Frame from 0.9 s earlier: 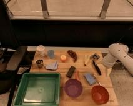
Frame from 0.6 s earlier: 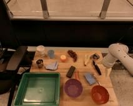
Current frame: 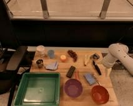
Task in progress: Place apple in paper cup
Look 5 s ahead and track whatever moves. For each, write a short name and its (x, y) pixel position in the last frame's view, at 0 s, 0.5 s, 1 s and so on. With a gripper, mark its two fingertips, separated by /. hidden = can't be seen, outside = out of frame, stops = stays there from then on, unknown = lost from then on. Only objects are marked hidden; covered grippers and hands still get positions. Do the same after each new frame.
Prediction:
red-yellow apple: (63, 58) (63, 58) (63, 58) (63, 58) (63, 58) (63, 58) (63, 58) (63, 58) (63, 58) (63, 58) (60, 58)
robot's right gripper: (105, 77)/(95, 66) (105, 77)/(95, 66) (105, 77)/(95, 66) (105, 76)/(95, 66) (95, 70)/(84, 62) (86, 68)/(74, 61) (86, 68)/(74, 61) (79, 63)/(67, 57) (66, 59)/(54, 54) (64, 57)/(52, 54) (68, 58)/(57, 54)

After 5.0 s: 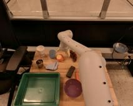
red-yellow apple: (60, 58) (61, 58) (62, 58) (62, 59) (62, 56) (61, 50) (58, 49) (53, 47) (44, 45) (39, 44) (37, 43)
robot's right gripper: (68, 58)/(57, 54) (69, 58)/(58, 55) (68, 60)/(57, 57) (65, 62)/(59, 60) (62, 58)/(62, 58) (61, 52)/(60, 52) (61, 52)/(60, 52) (53, 50)/(53, 50) (45, 48)/(44, 48) (40, 46)/(39, 46) (40, 47)/(33, 46)

